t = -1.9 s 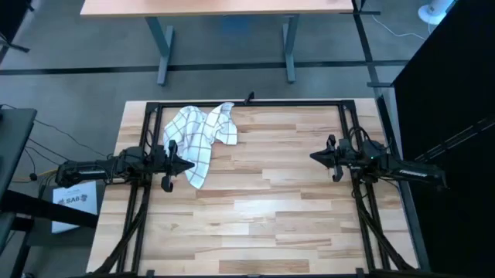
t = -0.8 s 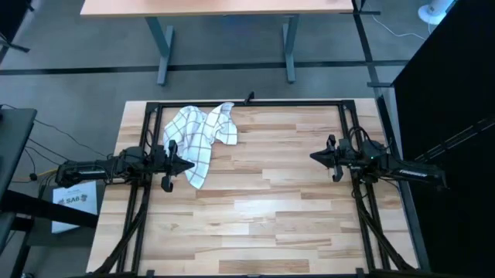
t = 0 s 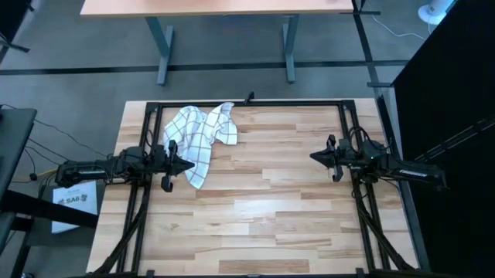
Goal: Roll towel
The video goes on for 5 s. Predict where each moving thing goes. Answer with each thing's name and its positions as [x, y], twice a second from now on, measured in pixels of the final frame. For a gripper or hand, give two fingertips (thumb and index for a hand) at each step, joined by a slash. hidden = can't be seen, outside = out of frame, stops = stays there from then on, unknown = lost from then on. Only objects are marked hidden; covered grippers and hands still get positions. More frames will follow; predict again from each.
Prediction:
white checkered towel: [198, 139] [198, 139] [198, 139] [198, 139] [198, 139] [199, 139] [200, 140] [202, 141] [205, 143] [208, 148] [209, 161]
robot's left gripper: [195, 166]/[195, 166] [205, 160]/[205, 162] [196, 191]/[196, 199] [201, 188]/[204, 195] [199, 182]/[203, 188] [198, 184]/[202, 189] [198, 184]/[201, 189] [206, 188]/[206, 188] [215, 184]/[215, 184] [215, 188]/[215, 189] [207, 212]/[207, 212]
robot's right gripper: [310, 155]/[310, 155] [310, 155]/[310, 155] [310, 155]/[310, 155] [310, 155]/[310, 155] [310, 155]/[310, 155] [310, 155]/[310, 155] [310, 155]/[310, 155] [310, 155]/[310, 155] [308, 158]/[308, 158] [282, 149]/[282, 149] [244, 137]/[244, 137]

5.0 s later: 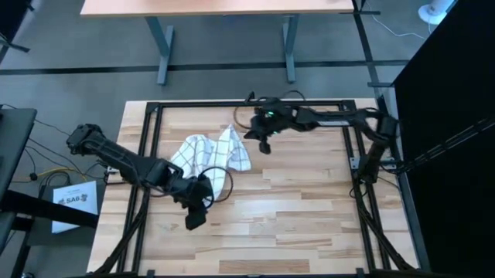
hand on the right: outside outside [261, 270]/[266, 276] [257, 269]/[263, 276] [253, 268]/[259, 275] [252, 269]/[258, 275] outside [249, 274]/[255, 276] [247, 271]/[254, 276] [245, 273]/[252, 276] [259, 266]/[266, 273]
robot's left gripper: [207, 212]/[207, 212] [202, 222]/[202, 223] [202, 222]/[202, 223] [202, 222]/[202, 223] [204, 220]/[204, 220] [205, 218]/[205, 218] [205, 218]/[205, 218] [205, 218]/[205, 219] [205, 217]/[205, 218] [205, 218]/[205, 218] [207, 211]/[207, 212]
robot's right gripper: [244, 137]/[244, 137] [238, 133]/[237, 128] [243, 133]/[241, 126] [239, 134]/[237, 127] [237, 134]/[235, 127] [237, 134]/[235, 128] [235, 138]/[233, 132] [235, 137]/[233, 131] [235, 134]/[233, 129] [232, 131]/[232, 130] [237, 116]/[237, 116]

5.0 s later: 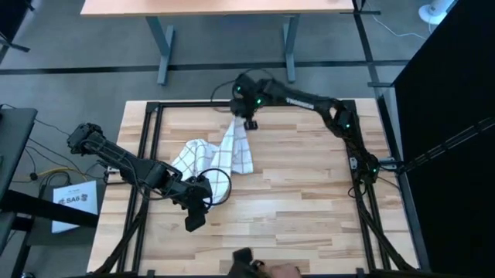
white checkered towel: [213, 163] [218, 151] [218, 146] [218, 141] [217, 142] [217, 143] [217, 143] [217, 144] [217, 145] [221, 145] [233, 143]
hand on the right: [259, 266]/[266, 273] [298, 255]/[309, 263] [329, 254]/[337, 264] outside outside outside outside outside outside outside outside
robot's left gripper: [207, 211]/[207, 212] [212, 168]/[212, 168] [204, 129]/[204, 129] [201, 106]/[202, 106] [201, 111]/[202, 112] [202, 113]/[202, 113] [201, 113]/[202, 114] [202, 115]/[202, 116] [202, 115]/[202, 116] [202, 117]/[202, 117] [207, 114]/[207, 115]
robot's right gripper: [237, 116]/[237, 116] [257, 92]/[257, 92] [268, 81]/[268, 81] [288, 67]/[288, 67] [281, 85]/[282, 85] [273, 129]/[273, 121] [268, 137]/[268, 128] [271, 136]/[270, 128] [270, 139]/[270, 136] [280, 119]/[280, 119] [295, 101]/[295, 101]

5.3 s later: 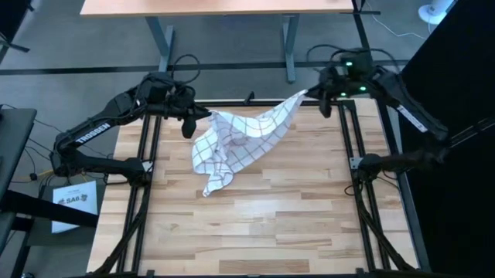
white checkered towel: [241, 141] [256, 133] [260, 114] [261, 104] [251, 100] [259, 94] [258, 83] [256, 72] [251, 67] [249, 63] [248, 57]
robot's left gripper: [211, 113]/[211, 113] [202, 91]/[202, 91] [190, 77]/[191, 78] [180, 67]/[180, 67] [172, 60]/[172, 61] [184, 52]/[184, 53] [174, 46]/[175, 47] [159, 28]/[159, 29] [159, 30]/[159, 30] [144, 7]/[145, 7] outside
robot's right gripper: [304, 94]/[304, 94] [320, 78]/[320, 78] [329, 51]/[329, 51] [333, 28]/[333, 28] [329, 24]/[329, 24] [333, 12]/[333, 12] [332, 8]/[332, 8] outside outside outside outside

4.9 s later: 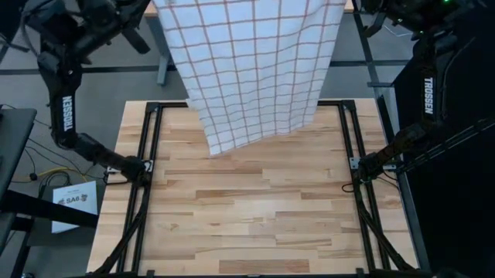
white checkered towel: [249, 59] [245, 45] [244, 63] [237, 86] [241, 111] [249, 131] [254, 149] [251, 160] [248, 170] [249, 180] [250, 188]
robot's left gripper: outside outside [154, 16]/[154, 17] [146, 49]/[146, 50] [147, 62]/[147, 63] [180, 89]/[180, 89] [206, 128]/[206, 129] [213, 165]/[213, 166] [205, 200]/[205, 200] [197, 231]/[197, 232] [204, 256]/[204, 257]
robot's right gripper: outside outside [331, 12]/[331, 12] [327, 43]/[327, 43] [336, 70]/[336, 70] [325, 85]/[325, 85] [318, 113]/[318, 113] [309, 146]/[309, 146] [297, 179]/[297, 179] [286, 220]/[286, 220] [293, 239]/[293, 239]

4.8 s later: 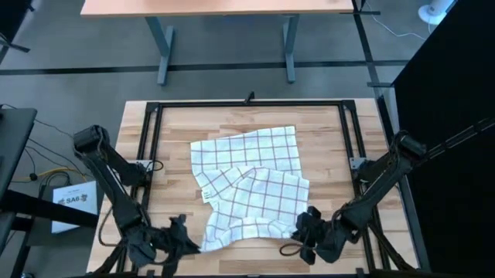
robot's left gripper: [201, 252]/[201, 252] [205, 252]/[206, 258] [206, 194]/[210, 201] [192, 150]/[198, 152] [192, 145]/[198, 149] [195, 144]/[200, 148] [195, 144]/[200, 148] [195, 144]/[200, 148] [193, 143]/[199, 147] [194, 139]/[200, 140] [203, 141]/[209, 141]
robot's right gripper: [291, 237]/[291, 237] [292, 241]/[293, 236] [284, 197]/[289, 189] [293, 137]/[299, 132] [293, 134]/[299, 131] [291, 141]/[297, 138] [288, 138]/[293, 136] [292, 134]/[292, 134] [301, 120]/[301, 120] stops

